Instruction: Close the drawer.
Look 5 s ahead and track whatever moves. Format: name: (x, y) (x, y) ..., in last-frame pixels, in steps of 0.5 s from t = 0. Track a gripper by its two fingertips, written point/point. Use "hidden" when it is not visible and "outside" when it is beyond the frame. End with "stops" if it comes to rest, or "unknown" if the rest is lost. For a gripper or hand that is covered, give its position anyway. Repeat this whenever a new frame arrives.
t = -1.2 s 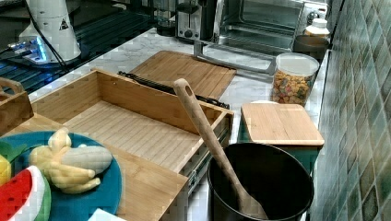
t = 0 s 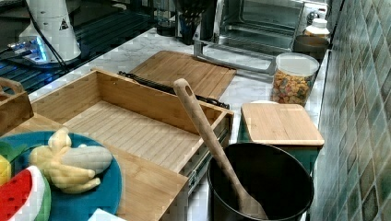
wooden drawer with black handle: (138, 123) (138, 123) (138, 123) (138, 123) (128, 130) (116, 139) (100, 152) (78, 171) (65, 182) stops
black robot gripper: (186, 44)/(190, 40) (188, 60)/(190, 58) (186, 75)/(188, 73) (178, 87)/(180, 85) (167, 97)/(169, 94) (155, 105)/(157, 103) (140, 117)/(143, 114) (121, 133)/(124, 130) (109, 143)/(113, 140) stops

